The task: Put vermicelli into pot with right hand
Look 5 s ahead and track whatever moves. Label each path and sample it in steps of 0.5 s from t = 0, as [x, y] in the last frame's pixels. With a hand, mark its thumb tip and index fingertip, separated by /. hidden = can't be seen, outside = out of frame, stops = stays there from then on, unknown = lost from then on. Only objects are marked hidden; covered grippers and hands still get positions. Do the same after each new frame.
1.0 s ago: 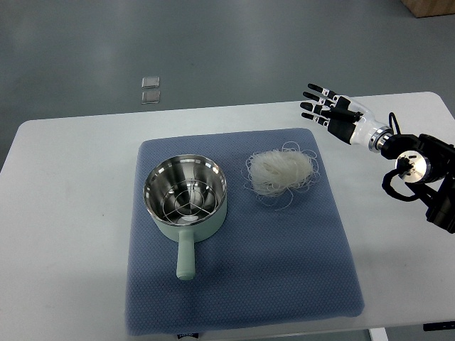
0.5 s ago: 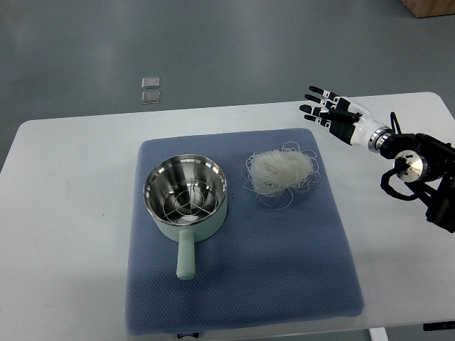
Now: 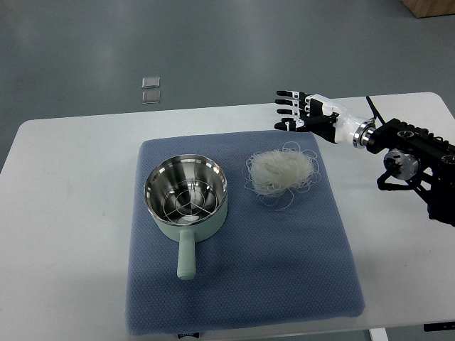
white vermicelli bundle: [281, 172] [281, 172] [281, 172] [281, 172] [280, 172] [279, 173] [268, 152] [235, 132] [197, 134] [173, 165] [179, 173]
black and white robot hand: [296, 129]/[275, 126] [262, 165]/[245, 121] [269, 173]/[242, 132] [282, 187]/[251, 148] [279, 187]/[254, 150] [280, 181]/[264, 151] [269, 159]/[252, 128] [239, 137]/[218, 106] [203, 137]/[177, 105] [179, 165]/[147, 135] [184, 172]/[154, 143]

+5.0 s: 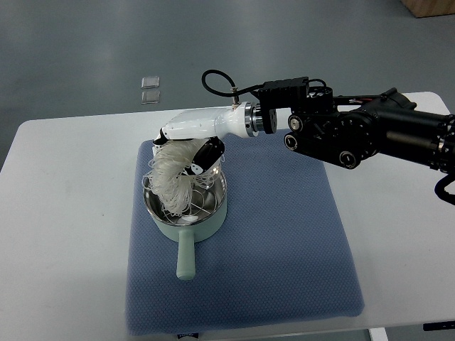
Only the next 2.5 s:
white vermicelli bundle: [179, 173] [181, 187] stops
black and white robot hand: [183, 172]/[154, 143] [193, 181]/[146, 143] [217, 141]/[184, 88] [251, 103]/[246, 57] [280, 97]/[286, 67] [294, 94]/[304, 66]

